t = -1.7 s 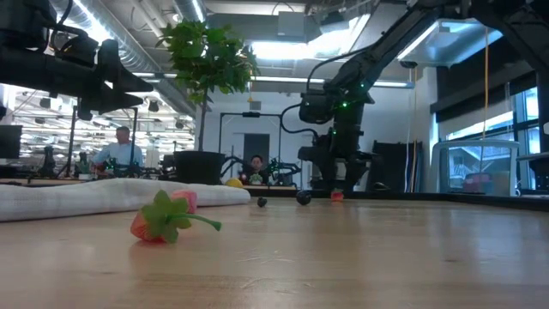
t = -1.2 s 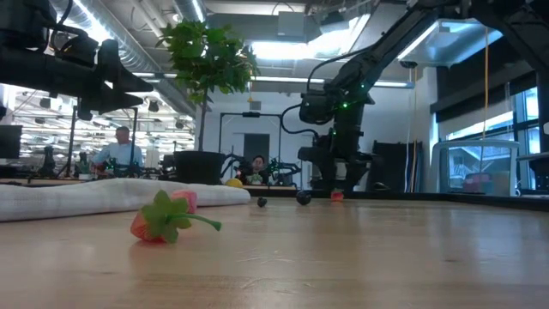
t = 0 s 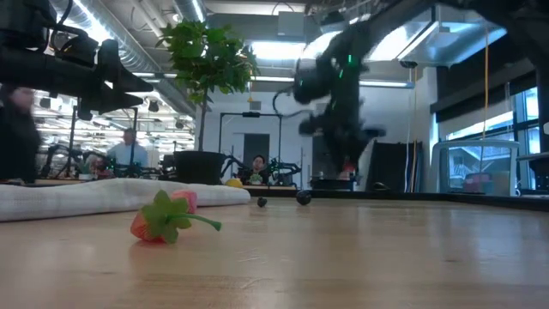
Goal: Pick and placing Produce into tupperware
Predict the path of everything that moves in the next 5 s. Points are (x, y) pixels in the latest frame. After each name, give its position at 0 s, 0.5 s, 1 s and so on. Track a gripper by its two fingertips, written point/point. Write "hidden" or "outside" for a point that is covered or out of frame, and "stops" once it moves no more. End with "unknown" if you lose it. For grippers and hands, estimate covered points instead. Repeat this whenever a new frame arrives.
robot's right gripper: (342, 174)/(351, 174) (436, 72)/(450, 74) outside outside outside (472, 24)/(509, 46) (319, 80)/(335, 88) (294, 158)/(304, 158) (299, 187)/(307, 186) (299, 194)/(308, 193) (304, 206)/(313, 205)

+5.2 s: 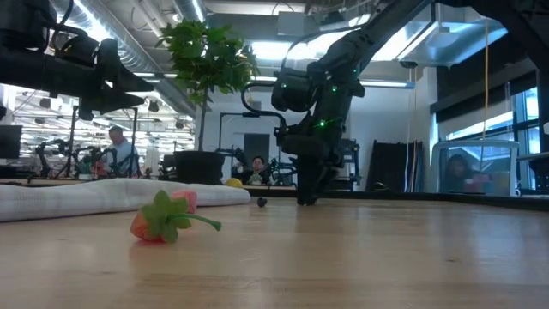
robot's left gripper: (145, 102)/(153, 91) (145, 102)/(153, 91) (145, 102)/(154, 91) (145, 102)/(153, 91) (145, 102)/(153, 91) (145, 102)/(154, 91) (153, 56)/(152, 37) outside (208, 45)/(196, 24) (212, 63)/(190, 32) (189, 169)/(150, 155)
robot's right gripper: (304, 206)/(313, 205) (307, 207)/(313, 206) (313, 198)/(318, 198) (401, 61)/(411, 69) outside outside outside outside (419, 10)/(419, 33) (413, 34)/(411, 57) (412, 42)/(411, 64)

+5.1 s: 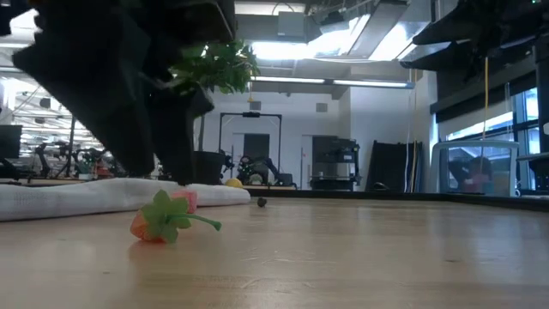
strawberry with green stem: (160, 219) (159, 220) (160, 221) (163, 220) (167, 220) (219, 207) (370, 190) (547, 208) hidden hidden hidden
robot's left gripper: (187, 184)/(147, 175) (182, 202)/(139, 201) (176, 230)/(138, 232) (176, 230)/(141, 230) (169, 231)/(147, 235) (181, 227)/(171, 227) (262, 116)/(263, 112) (280, 76)/(280, 75) (281, 78)/(282, 76) (262, 48)/(263, 43) (194, 27)/(194, 24)
robot's right gripper: (412, 42)/(411, 64) (413, 44)/(411, 65) (413, 47)/(412, 68) (413, 47)/(412, 68) (415, 53)/(413, 72) (414, 51)/(414, 75) (411, 12)/(409, 48) (411, 17)/(410, 52) (428, 4)/(427, 33) (455, 29)/(466, 45) (472, 92)/(479, 94)

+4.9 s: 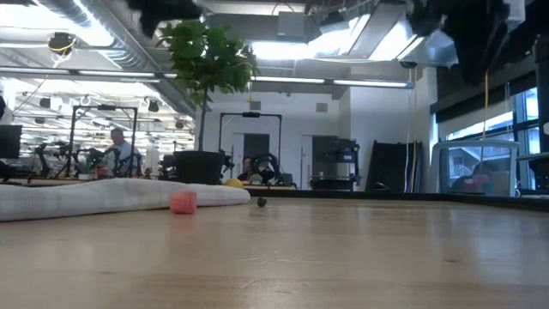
robot's left gripper: (202, 18)/(202, 14) (175, 68)/(175, 68) stops
robot's right gripper: (468, 82)/(474, 86) (487, 148)/(486, 140) outside outside outside outside outside outside outside outside outside

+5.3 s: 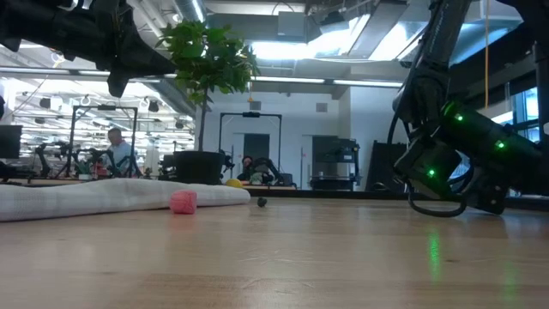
strawberry with green stem: hidden (544, 208) (533, 176) (481, 97) hidden hidden hidden hidden hidden hidden hidden
robot's left gripper: (176, 71)/(176, 71) (175, 72)/(176, 69) (175, 72)/(176, 69) (176, 71)/(176, 70) (176, 71)/(176, 70) (175, 72)/(176, 69) (178, 64)/(176, 54) (183, 67)/(179, 46) (185, 82)/(178, 64) (185, 124)/(166, 119) (186, 180)/(166, 180)
robot's right gripper: outside outside outside (527, 64)/(527, 64) outside outside (441, 29)/(426, 43) (299, 28)/(304, 46) (278, 51)/(285, 73) (278, 62)/(287, 82) (279, 57)/(286, 80)

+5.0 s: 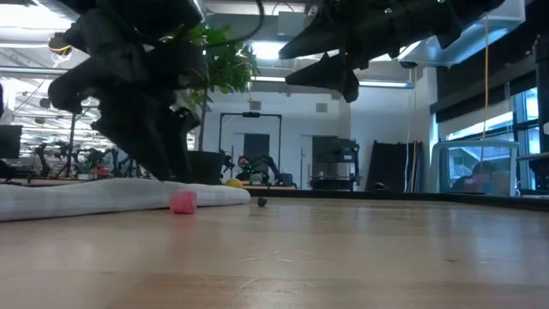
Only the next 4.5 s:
pink watermelon chunk: (183, 202) (153, 201) (136, 201) (151, 189) (190, 154) (228, 119) (264, 87) (280, 74) (289, 66) (298, 66)
robot's left gripper: (186, 180)/(166, 180) (181, 208)/(164, 213) (156, 216)/(134, 220) (135, 220)/(109, 226) (128, 222)/(117, 224) (216, 152)/(212, 151) (270, 96)/(271, 94) (286, 82)/(288, 80) (296, 72)/(300, 69) (297, 70)/(300, 66)
robot's right gripper: (279, 57)/(286, 80) (280, 56)/(286, 79) (281, 58)/(288, 82) (282, 61)/(288, 83) (284, 66)/(292, 92) (288, 45)/(296, 84) (285, 55)/(295, 90) (283, 60)/(294, 93) (280, 52)/(290, 85) (287, 64)/(290, 75)

